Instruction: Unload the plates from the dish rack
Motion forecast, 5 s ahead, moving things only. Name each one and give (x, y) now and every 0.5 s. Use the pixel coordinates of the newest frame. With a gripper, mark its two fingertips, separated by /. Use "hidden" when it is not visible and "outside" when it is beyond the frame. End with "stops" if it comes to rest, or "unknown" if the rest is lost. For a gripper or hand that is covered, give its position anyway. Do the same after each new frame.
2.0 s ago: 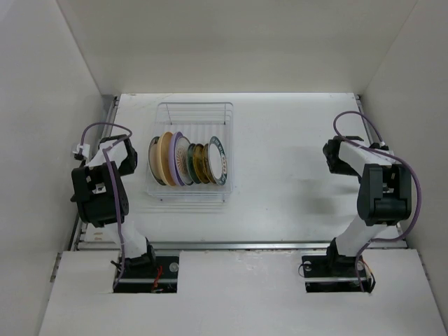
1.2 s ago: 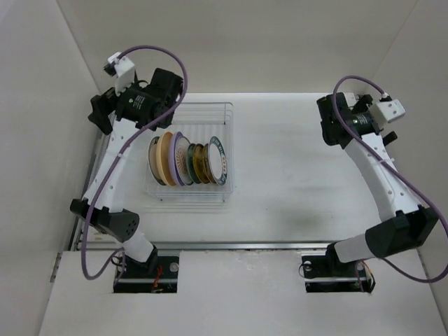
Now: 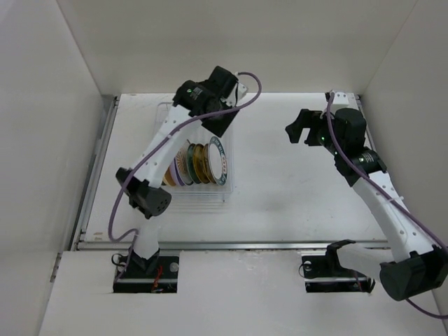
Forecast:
white plate with green lettered rim: (218, 160) (218, 160) (214, 161) (222, 129) (234, 134) (241, 125) (265, 127) (289, 137) (288, 144) stops
robot's left gripper: (208, 126)/(218, 133) (202, 152)/(210, 157) (205, 149)/(208, 150) (202, 114)/(204, 115) (217, 127)/(219, 126) (201, 123)/(223, 124) (135, 100)/(165, 102) (134, 126)/(158, 127) (149, 130)/(156, 130) (152, 131)/(155, 130) (150, 132)/(153, 131)
robot's right gripper: (287, 127)/(310, 127) (289, 140)/(311, 140) (287, 141)/(308, 142) (265, 145)/(280, 141) (252, 146)/(259, 146) (252, 140)/(252, 140) (301, 123)/(301, 123) (301, 148)/(301, 148) (298, 155)/(303, 164) (291, 138)/(303, 147) (208, 141)/(221, 139)

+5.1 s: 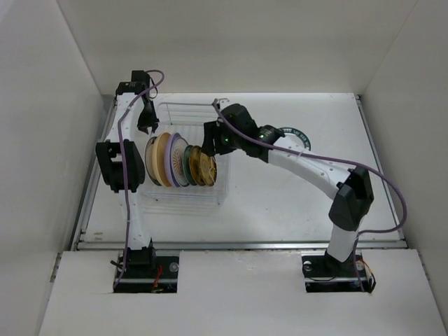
small yellow patterned plate: (208, 166) (208, 166) (208, 165) (209, 158) (238, 144) (276, 182) (274, 181) (270, 180) stops
robot's left gripper: (147, 133)/(153, 132) (125, 130)/(147, 126) (112, 124)/(137, 119) (109, 131)/(134, 126) (109, 130)/(135, 126) (109, 137)/(135, 135) (110, 141)/(136, 140) stops
robot's right gripper: (203, 149)/(215, 146) (196, 158)/(202, 156) (199, 166)/(203, 164) (201, 161)/(201, 161) (241, 120)/(241, 120) (267, 182)/(267, 182) (255, 183)/(258, 182) (244, 168)/(253, 167) (190, 160)/(202, 156) (187, 166)/(193, 163) (189, 162)/(189, 162)

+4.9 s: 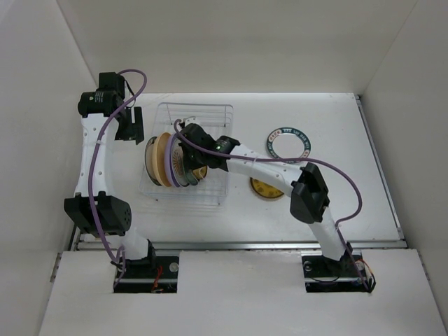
small yellow patterned plate: (198, 160) (207, 140) (259, 160) (270, 178) stops
small teal patterned plate: (192, 165) (192, 165) (192, 165) (192, 165) (192, 165) (192, 165) (192, 165) (192, 165) (192, 164) (198, 142) (222, 152)
robot's left gripper: (110, 143)/(136, 142) (110, 143)/(136, 142) (110, 143)/(136, 142) (110, 144)/(136, 143) (110, 145)/(136, 144) (165, 133)/(188, 145) (180, 149)/(195, 161) (181, 155)/(190, 163) (186, 153)/(188, 154) (186, 129)/(189, 131) (212, 144)/(214, 145)
robot's right gripper: (189, 163)/(189, 163) (200, 140)/(200, 140) (248, 151)/(248, 151) (254, 177)/(254, 177) (248, 183)/(263, 178) (255, 149)/(275, 150) (265, 152)/(286, 154) (267, 152)/(287, 155) (269, 154)/(290, 157) (247, 157)/(267, 155) (242, 150)/(254, 151)

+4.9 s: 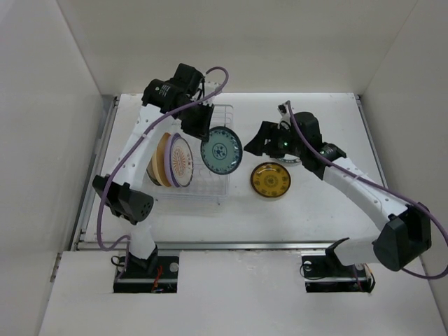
small teal patterned plate: (221, 150) (225, 160) (260, 163) (274, 181) (270, 182) stops
white plate with orange sunburst: (181, 162) (181, 162) (181, 162) (181, 162) (181, 162) (181, 162) (181, 162) (181, 162) (182, 162) (184, 162) (192, 153)
robot's left gripper: (207, 139)/(209, 140) (212, 147)/(214, 147) (176, 131)/(203, 141) (171, 142)/(194, 155) (168, 142)/(190, 156) (170, 146)/(186, 157) (180, 136)/(198, 153) (184, 145)/(196, 158) (174, 141)/(186, 154) (171, 149)/(176, 152) (180, 137)/(182, 138)
robot's right gripper: (244, 148)/(259, 149) (241, 153)/(241, 153) (279, 150)/(279, 150) (289, 182)/(289, 182) (282, 187)/(292, 191) (281, 183)/(291, 186) stops

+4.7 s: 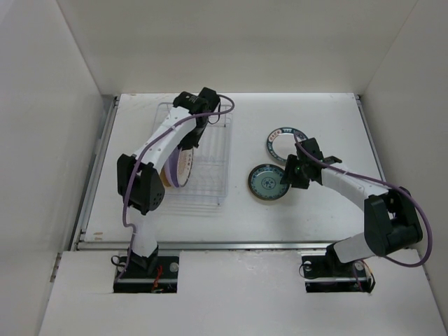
white plate with orange sunburst: (184, 162) (196, 148) (210, 141) (231, 159) (246, 147) (289, 146) stops
purple plate: (174, 160) (174, 160) (174, 160) (174, 160) (174, 160) (174, 160) (174, 160) (174, 160) (173, 153) (172, 143) (192, 142)
robot's left gripper: (180, 148)/(182, 149) (177, 130)/(179, 131) (202, 129)/(204, 130) (218, 141)/(220, 142) (184, 121)/(211, 131) (160, 131)/(180, 142) (160, 137)/(175, 146) (163, 138)/(177, 146) (167, 142)/(174, 147) (164, 138)/(167, 139) (172, 113)/(175, 114)
robot's right gripper: (281, 182)/(292, 185) (278, 171)/(292, 174) (256, 150)/(272, 150) (249, 153)/(249, 153) (263, 143)/(263, 143) (303, 151)/(303, 151) (300, 155)/(307, 162) (299, 154)/(307, 161) (302, 146)/(310, 152) (294, 145)/(303, 150) (254, 145)/(265, 146)

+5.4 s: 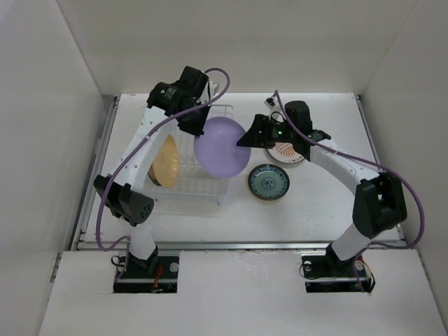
purple plate: (222, 147) (227, 137) (334, 130) (348, 171) (350, 173) stops
plain tan plate: (165, 160) (165, 160) (165, 160) (165, 160) (165, 160) (163, 153) (163, 138) (197, 124) (227, 143) (248, 126) (338, 134)
robot's left gripper: (197, 134)/(199, 134) (179, 126)/(205, 135) (146, 130)/(172, 143) (148, 141)/(161, 147) (149, 141)/(165, 148) (152, 148)/(157, 151) (147, 124)/(150, 125) (176, 117)/(180, 117) (201, 135)/(204, 135) (169, 123)/(198, 131) (128, 140)/(156, 149)
robot's right gripper: (237, 144)/(247, 145) (249, 139)/(250, 140) (344, 148)/(344, 149) (355, 188)/(355, 189) (353, 178)/(353, 199) (360, 163)/(362, 187) (359, 143)/(368, 165) (273, 127)/(289, 132) (241, 153)/(246, 153) (269, 137)/(270, 137) (357, 168)/(358, 168)

